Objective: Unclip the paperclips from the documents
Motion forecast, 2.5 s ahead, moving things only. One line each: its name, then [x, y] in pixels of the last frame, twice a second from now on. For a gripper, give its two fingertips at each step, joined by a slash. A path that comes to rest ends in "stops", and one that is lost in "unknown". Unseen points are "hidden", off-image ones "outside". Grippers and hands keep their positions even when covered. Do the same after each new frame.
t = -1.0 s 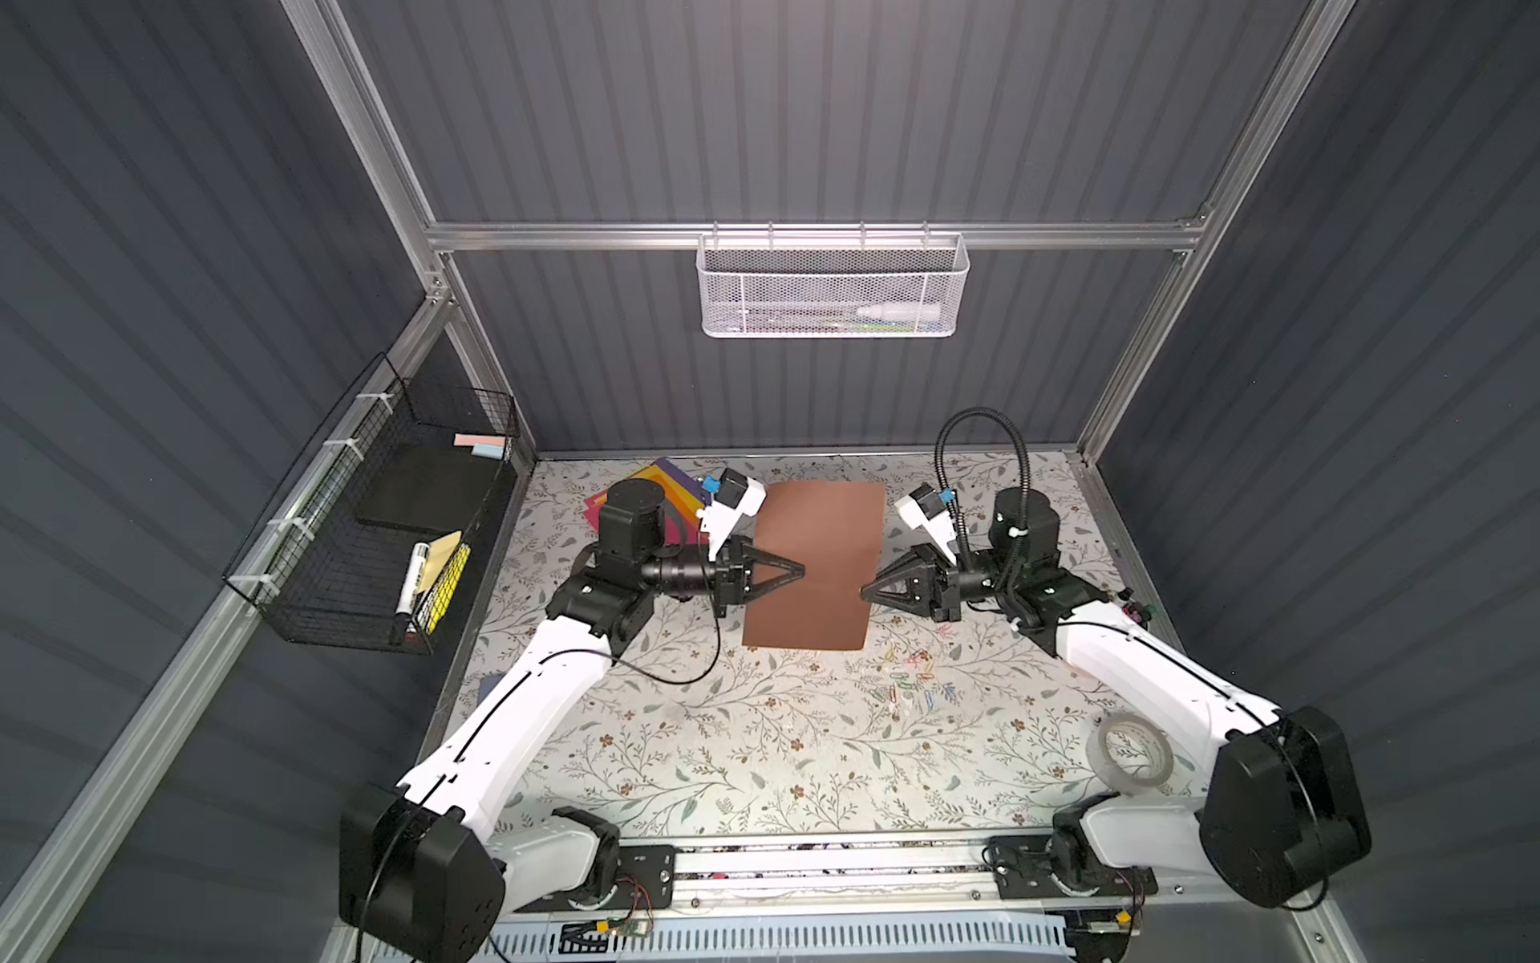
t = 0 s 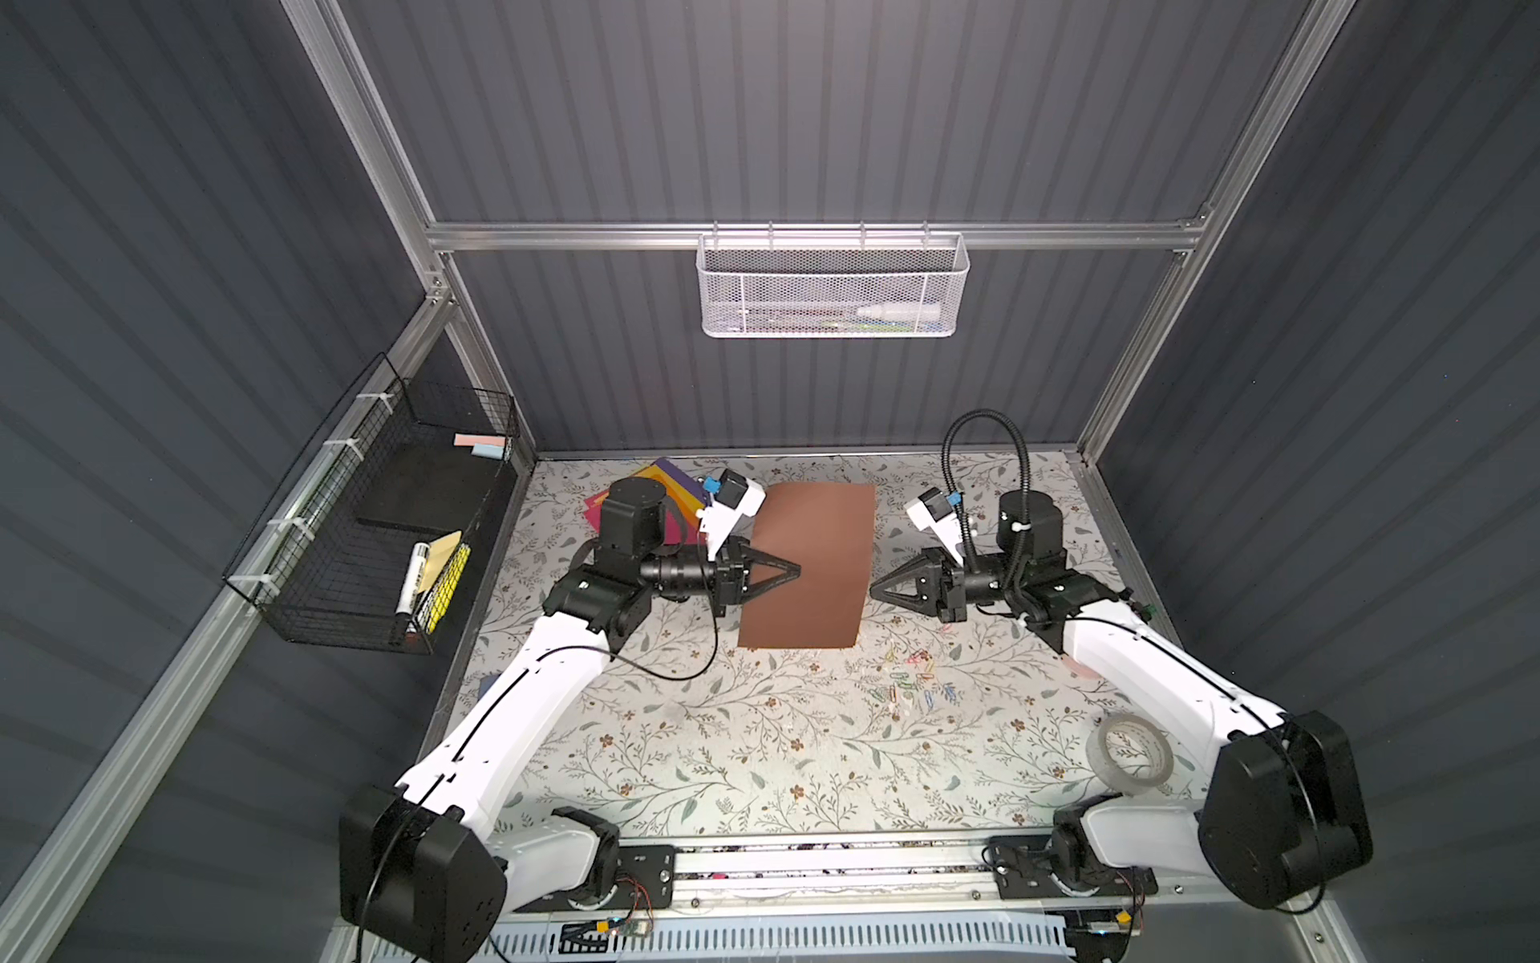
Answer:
brown paper sheet: [806, 563] [754, 541] [701, 520] [678, 528] stops
robot's left gripper: [799, 571]/[799, 571] [768, 528]/[769, 528] [700, 507]/[700, 507] [641, 517]/[673, 505] [572, 490]/[623, 471] [569, 499]/[632, 499]
robot's right gripper: [872, 593]/[872, 592] [885, 624]/[885, 624] [897, 666]/[915, 668] [892, 663]/[929, 660] [893, 620]/[944, 609] [942, 591]/[998, 584]

